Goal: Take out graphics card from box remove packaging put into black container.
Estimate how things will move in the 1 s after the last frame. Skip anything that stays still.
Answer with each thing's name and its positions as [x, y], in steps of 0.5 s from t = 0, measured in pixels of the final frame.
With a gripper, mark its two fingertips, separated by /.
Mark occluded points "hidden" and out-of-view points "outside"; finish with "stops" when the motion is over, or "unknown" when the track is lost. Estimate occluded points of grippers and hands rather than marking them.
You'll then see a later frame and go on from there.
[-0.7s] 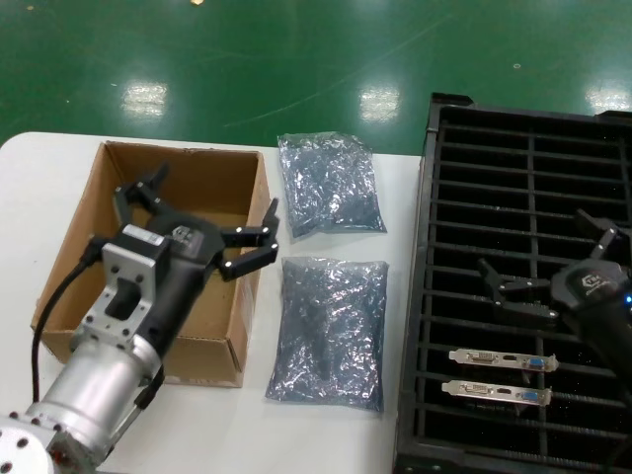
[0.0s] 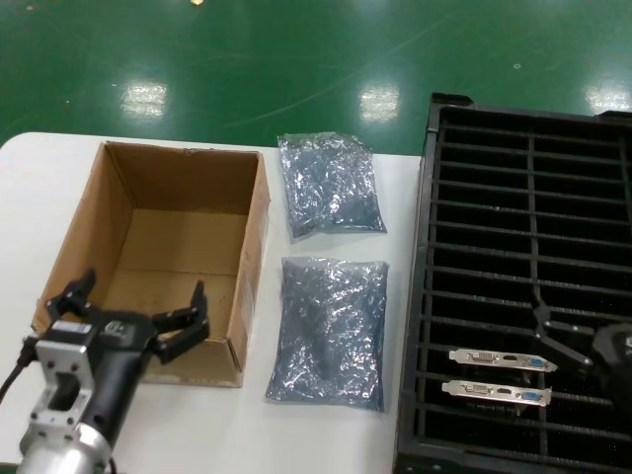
robot's left gripper: [98, 271]/[203, 283] [92, 282]/[196, 292] [92, 282]/[196, 292]

